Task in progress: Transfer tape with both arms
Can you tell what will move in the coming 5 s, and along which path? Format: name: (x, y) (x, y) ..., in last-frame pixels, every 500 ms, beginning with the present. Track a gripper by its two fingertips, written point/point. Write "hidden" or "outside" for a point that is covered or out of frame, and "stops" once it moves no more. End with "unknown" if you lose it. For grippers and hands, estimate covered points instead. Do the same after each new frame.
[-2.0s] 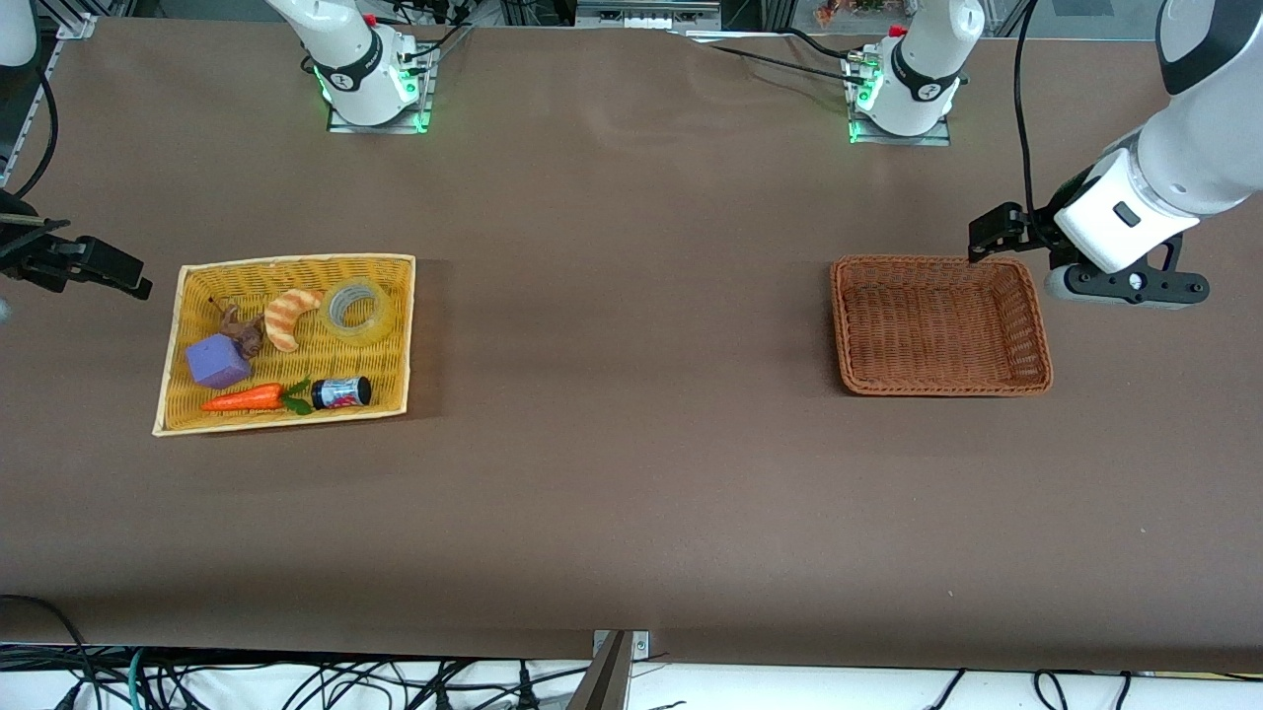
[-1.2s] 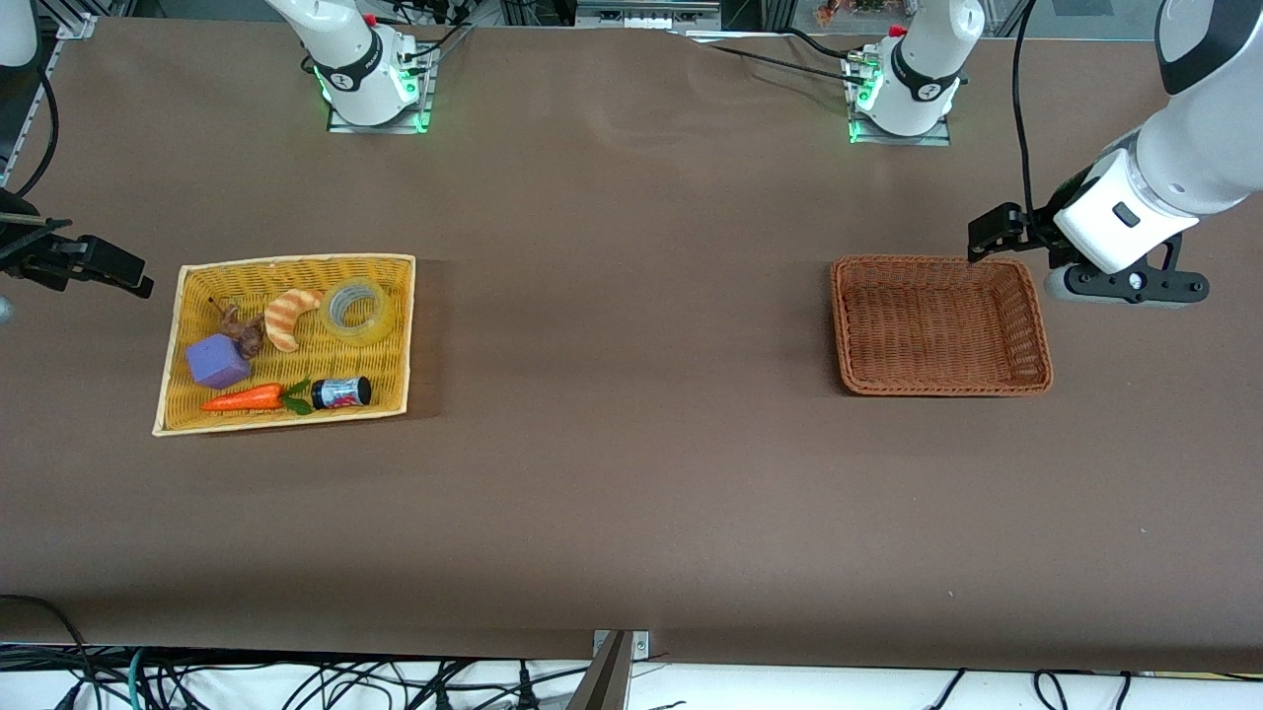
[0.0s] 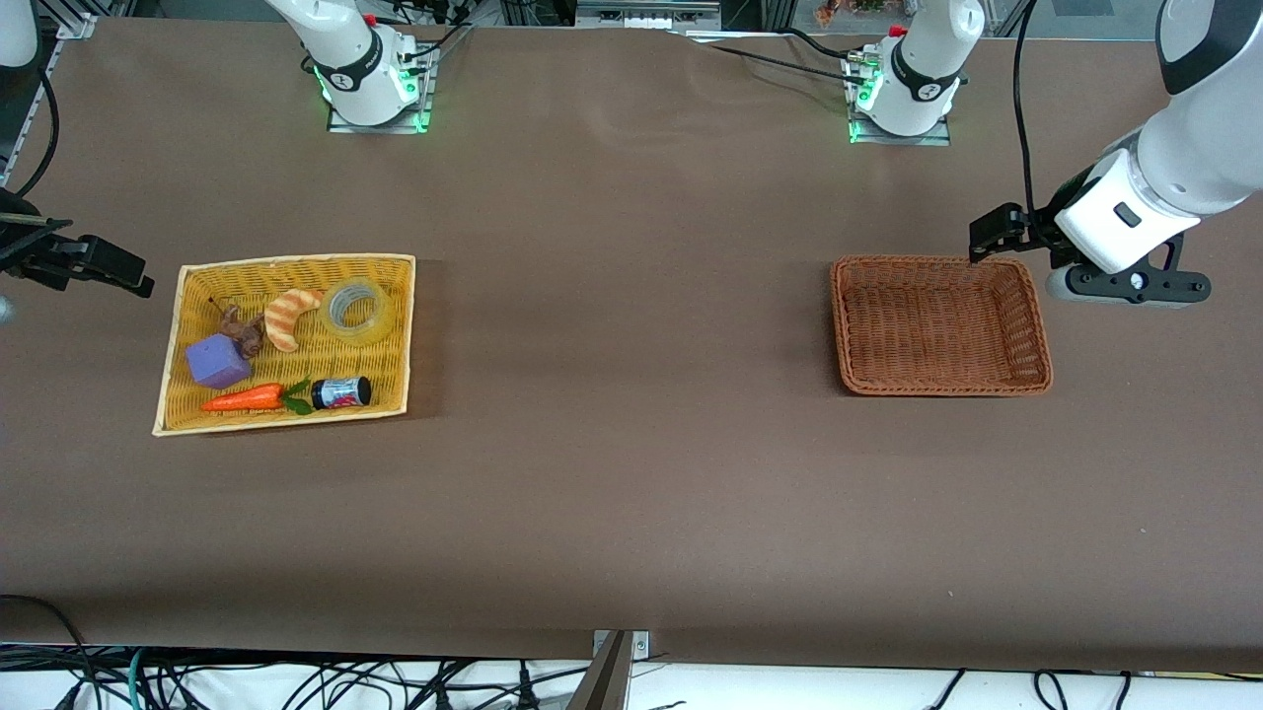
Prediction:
robot's right gripper: (69, 283)/(146, 289) (69, 283)/(146, 289) (70, 283)/(147, 289) (81, 285)/(157, 291) (165, 321)/(232, 323) (265, 345)/(319, 346) (289, 336)/(340, 337) (296, 329)/(346, 328) (301, 324)/(351, 322) (321, 322)/(341, 321) (325, 323)/(336, 322)

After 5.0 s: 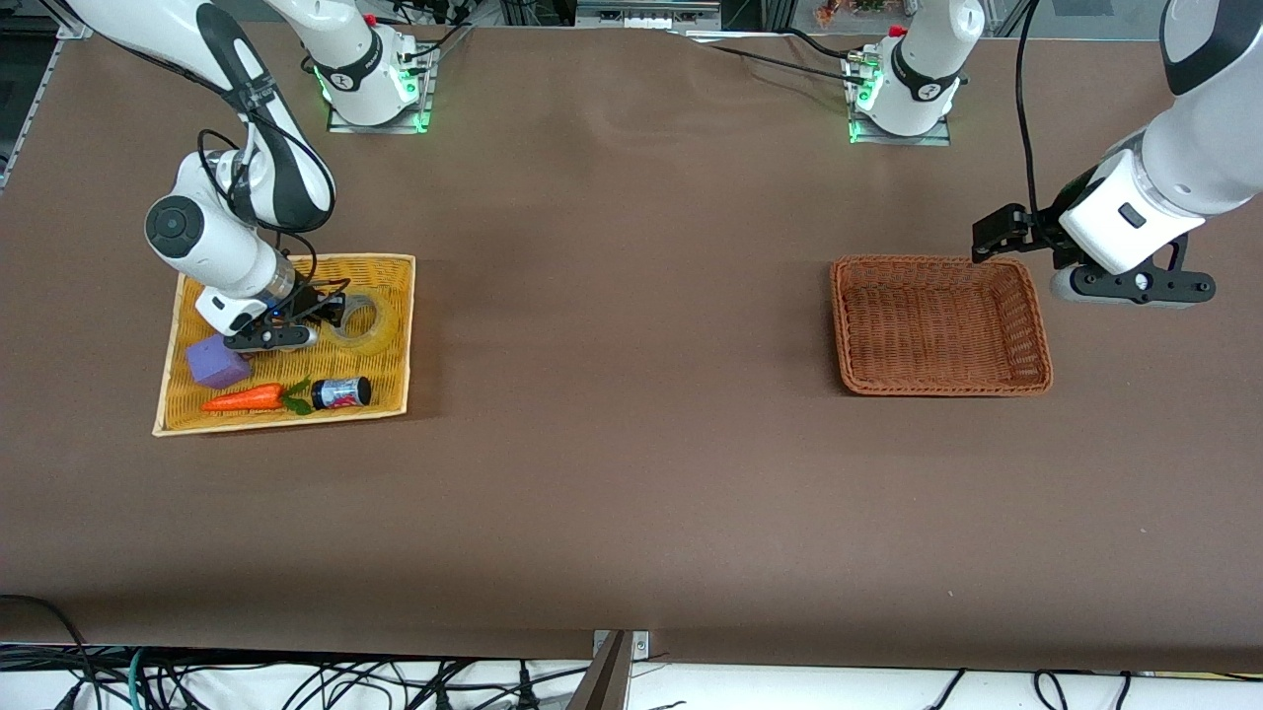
yellow tape roll: (359, 318) (388, 323) (473, 325) (586, 329) (615, 336) (619, 333) stops
robot's left gripper: (977, 252)/(1052, 257) (978, 252)/(1052, 257) (980, 252)/(1055, 257) (984, 253)/(1059, 258) (969, 251)/(1040, 256) (945, 250)/(1013, 256) (855, 270)/(916, 273) (739, 295)/(792, 287) (659, 299)/(708, 291) (625, 309)/(671, 298) (627, 329)/(661, 320)
robot's right gripper: (325, 323)/(336, 322) (304, 325)/(316, 324) (449, 314)/(462, 316) (549, 324)/(561, 327) (589, 327)/(600, 330) (588, 324)/(614, 330) (539, 327)/(596, 336) (342, 359)/(410, 358) (179, 335)/(253, 335) (84, 311)/(165, 314) (40, 244)/(119, 250)

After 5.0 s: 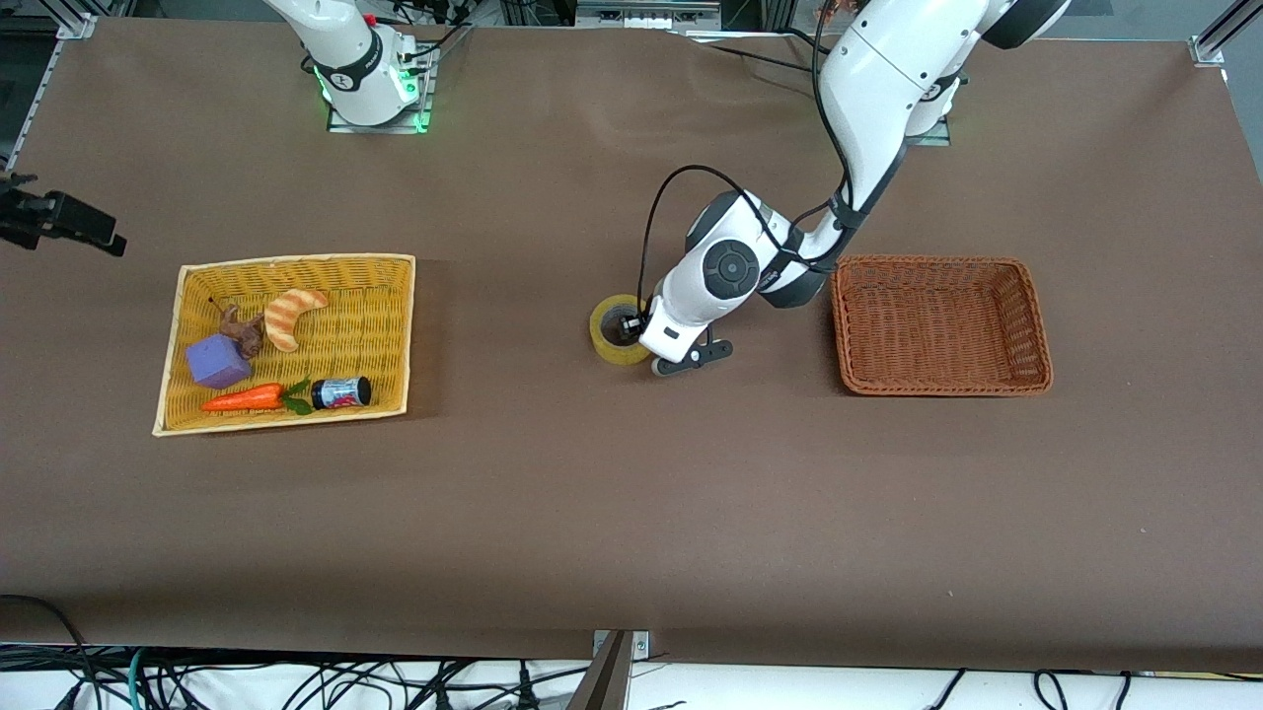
yellow tape roll: (624, 329) (626, 341) (722, 318) (876, 297) (903, 307) (908, 318) stops
robot's left gripper: (627, 329)/(661, 320) (644, 333)/(656, 329) (750, 309)/(764, 307) (911, 292)/(925, 294) (941, 313)/(954, 316) (926, 318)/(947, 324) (936, 323)/(981, 335) (992, 255)/(1057, 272) (982, 244)/(1059, 266) (999, 249)/(1080, 258) (1020, 252)/(1103, 257)
robot's right gripper: (40, 244)/(119, 250) (69, 243)/(147, 246) (58, 253)/(135, 258) (63, 256)/(140, 260) stops

